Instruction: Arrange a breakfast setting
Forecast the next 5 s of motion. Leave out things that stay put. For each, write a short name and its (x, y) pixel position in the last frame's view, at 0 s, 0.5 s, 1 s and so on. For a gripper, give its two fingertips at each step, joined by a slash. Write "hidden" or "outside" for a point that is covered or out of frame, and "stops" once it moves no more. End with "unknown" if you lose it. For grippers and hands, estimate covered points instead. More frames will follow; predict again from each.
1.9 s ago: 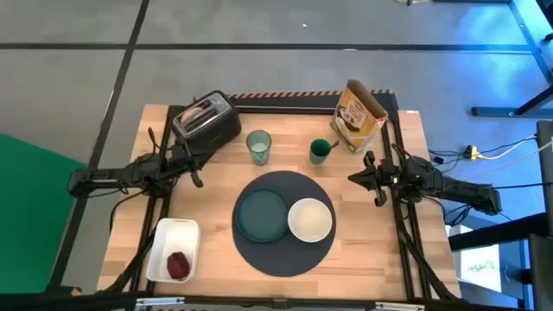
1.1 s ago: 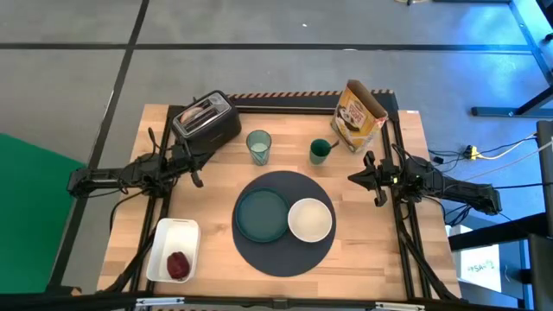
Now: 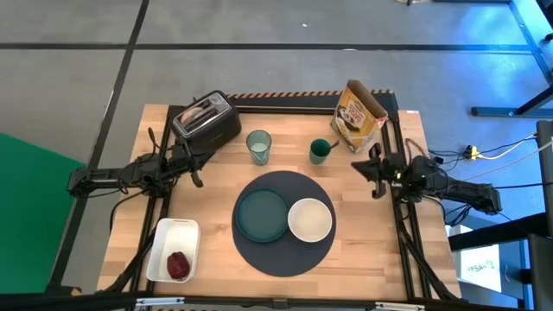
yellow cereal box: (359, 116) (359, 116) (359, 116) (359, 116) (359, 116) (360, 112) (357, 90) (343, 83) (316, 103) (303, 111) (296, 115)
robot's left gripper: (215, 151)/(215, 151) (215, 151)/(215, 151) (198, 138)/(198, 138) (210, 137)/(210, 141) (227, 136)/(229, 145) (240, 139)/(242, 149) (244, 124)/(248, 137) (261, 99)/(265, 121) (272, 105)/(270, 131) (274, 112)/(273, 136) (286, 121)/(284, 142)
robot's right gripper: (352, 164)/(352, 164) (356, 148)/(356, 148) (353, 128)/(353, 128) (367, 104)/(375, 99) (366, 118)/(386, 111) (369, 120)/(375, 118) (376, 92)/(376, 92) (375, 85)/(375, 85) (342, 95)/(342, 95) (330, 91)/(330, 91) (330, 90)/(330, 90)

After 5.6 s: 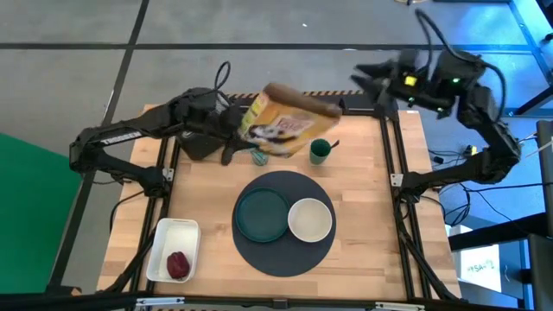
yellow cereal box: (287, 120) (278, 162) (272, 197) (278, 201) (275, 196) (273, 193) stops
robot's left gripper: (260, 136)/(259, 146) (231, 165)/(228, 176) (246, 178)/(242, 188) (256, 178)/(249, 185) (258, 170)/(251, 176) stops
robot's right gripper: (351, 75)/(357, 67) (358, 105)/(367, 101) (360, 141)/(368, 133) (360, 164)/(368, 155) (355, 175)/(362, 166) stops

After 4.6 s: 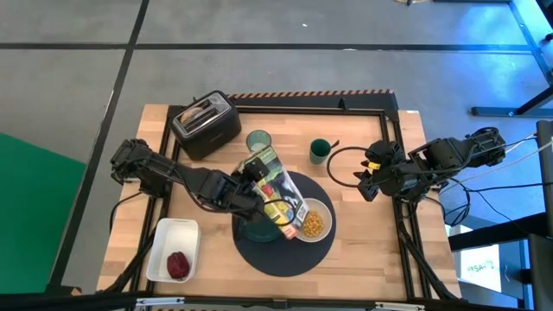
yellow cereal box: (273, 192) (275, 192) (276, 192) (275, 191) (274, 189) (275, 190) (276, 190) (274, 190) (272, 191) (267, 180) (263, 155)
robot's left gripper: (259, 168)/(252, 173) (259, 167)/(252, 173) (261, 167)/(254, 173) (261, 167)/(254, 173) (262, 165)/(255, 169) (264, 164)/(256, 169) (261, 169)/(254, 175) (247, 179)/(242, 187) (239, 185)/(237, 195) (234, 177)/(236, 188) (247, 170)/(248, 180)
robot's right gripper: (354, 173)/(361, 164) (354, 171)/(361, 162) (354, 171)/(361, 162) (354, 171)/(361, 162) (354, 171)/(361, 161) (354, 171)/(361, 161) (354, 171)/(361, 161) (353, 169)/(361, 160) (346, 166)/(353, 158) (345, 160)/(349, 150) (352, 161)/(352, 147)

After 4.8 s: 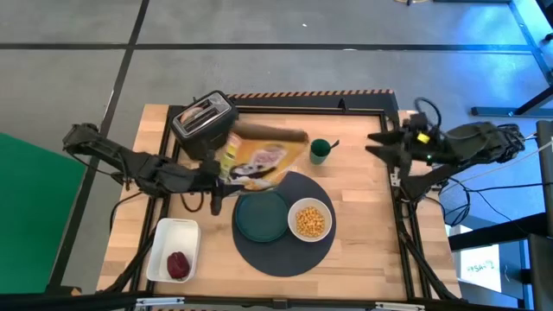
yellow cereal box: (261, 157) (266, 150) (270, 145) (276, 145) (292, 138) (313, 126) (340, 121) (362, 119) (361, 127) stops
robot's left gripper: (243, 175)/(245, 185) (259, 166)/(258, 176) (269, 163)/(268, 173) (270, 161)/(268, 171) (271, 163)/(271, 173) (270, 148)/(271, 163) (264, 141)/(267, 157) (263, 144)/(266, 160) (262, 151)/(265, 168) (243, 140)/(247, 155) (239, 140)/(243, 154)
robot's right gripper: (362, 150)/(365, 140) (321, 160)/(322, 139) (306, 159)/(304, 141) (303, 158)/(301, 136) (297, 144)/(297, 142) (333, 111)/(333, 111) (372, 107)/(372, 107) (368, 127)/(368, 127) (363, 137)/(365, 137) (359, 140)/(370, 136) (368, 127)/(381, 123)

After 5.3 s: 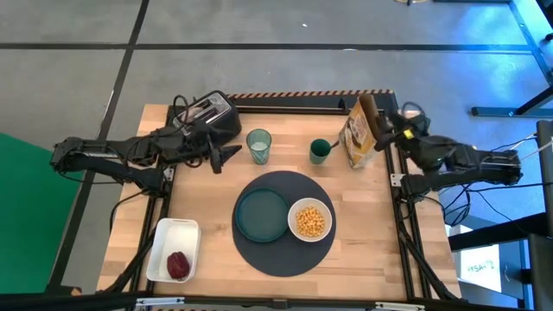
bagel half: (195, 118) hidden hidden hidden hidden hidden hidden hidden (208, 96) (245, 147) (253, 174)
robot's left gripper: (235, 133)/(242, 146) (206, 103)/(220, 115) (193, 101)/(202, 105) (191, 108)/(198, 111) (189, 111)/(195, 114) (188, 108)/(193, 111) (188, 110)/(193, 113) (190, 110)/(191, 111) (200, 89)/(200, 89) (240, 134)/(240, 135) (253, 193)/(253, 193)
robot's right gripper: (376, 116)/(388, 112) (379, 101)/(391, 94) (358, 107)/(368, 95) (349, 116)/(359, 104) (349, 115)/(359, 105) (351, 112)/(361, 103) (351, 112)/(361, 103) (351, 112)/(361, 104) (347, 116)/(356, 107) (335, 132)/(340, 120) (333, 139)/(338, 126)

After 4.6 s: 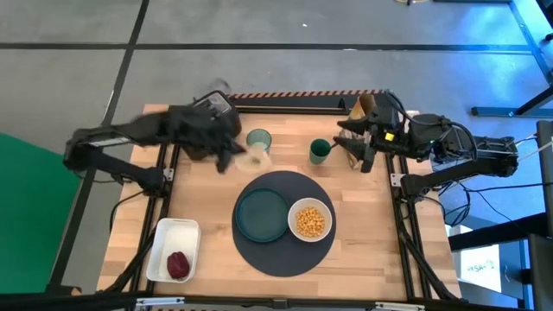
bagel half: (252, 160) (253, 178) (254, 196) (255, 210) stops
translucent green tumbler: (259, 146) (259, 146) (259, 146) (259, 146) (259, 146) (259, 146) (261, 146) (263, 145) (270, 154) (265, 170) (261, 180)
robot's left gripper: (247, 151)/(247, 151) (253, 196)/(253, 197) (250, 198)/(252, 201) (240, 172)/(244, 179) (249, 145)/(250, 154) (264, 148)/(265, 157) (260, 144)/(262, 152) (262, 149)/(263, 155) (264, 161)/(264, 161) (257, 170)/(257, 170) (253, 179)/(253, 180)
robot's right gripper: (334, 137)/(338, 124) (333, 139)/(338, 126) (334, 141)/(339, 129) (317, 140)/(325, 132) (295, 149)/(304, 143) (299, 163)/(307, 159) (303, 164)/(311, 160) (304, 162)/(312, 156) stops

